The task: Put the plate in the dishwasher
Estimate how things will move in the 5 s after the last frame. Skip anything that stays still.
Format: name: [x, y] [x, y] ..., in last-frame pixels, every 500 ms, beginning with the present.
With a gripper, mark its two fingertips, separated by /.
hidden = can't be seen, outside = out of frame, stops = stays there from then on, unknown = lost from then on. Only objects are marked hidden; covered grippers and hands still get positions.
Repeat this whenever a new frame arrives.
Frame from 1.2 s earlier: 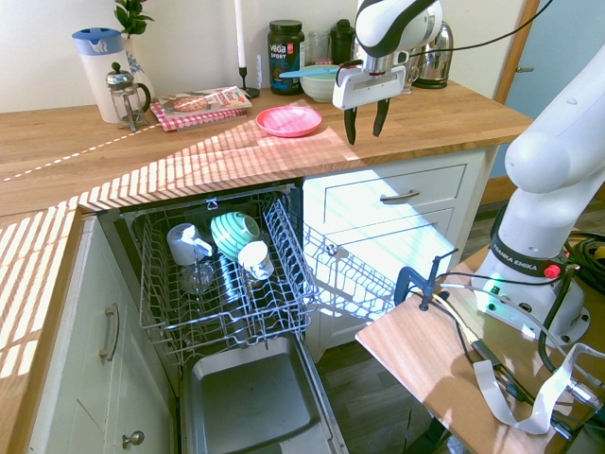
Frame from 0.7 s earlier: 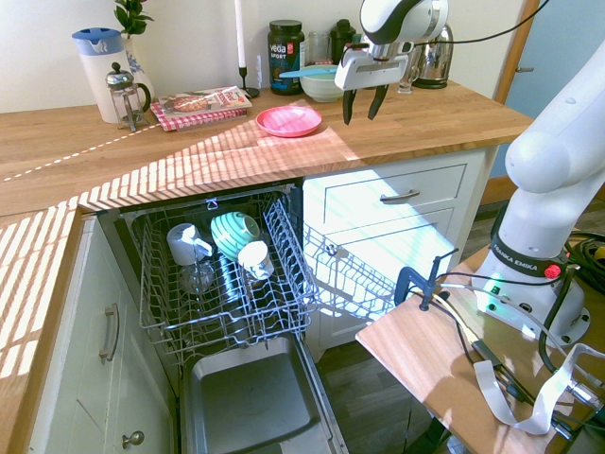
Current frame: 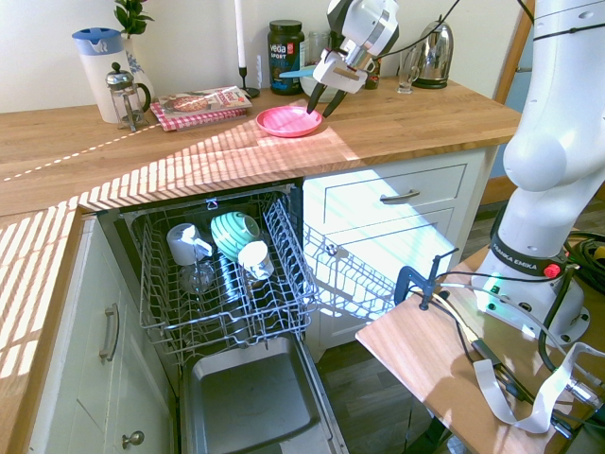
pink plate: [288, 121] [288, 121] [285, 122] [279, 123] [284, 125] [276, 114] [226, 117] [197, 199] [194, 243] [196, 257] [202, 271]
robot gripper: [308, 113]/[324, 117] [302, 115]/[319, 116] [301, 119]/[316, 118] [303, 122]/[312, 121] [305, 121]/[308, 120] [288, 99]/[290, 98] [232, 89]/[233, 88] [192, 168]/[194, 166] [177, 228]/[179, 225] [171, 248]/[173, 245] [175, 258]/[177, 255]

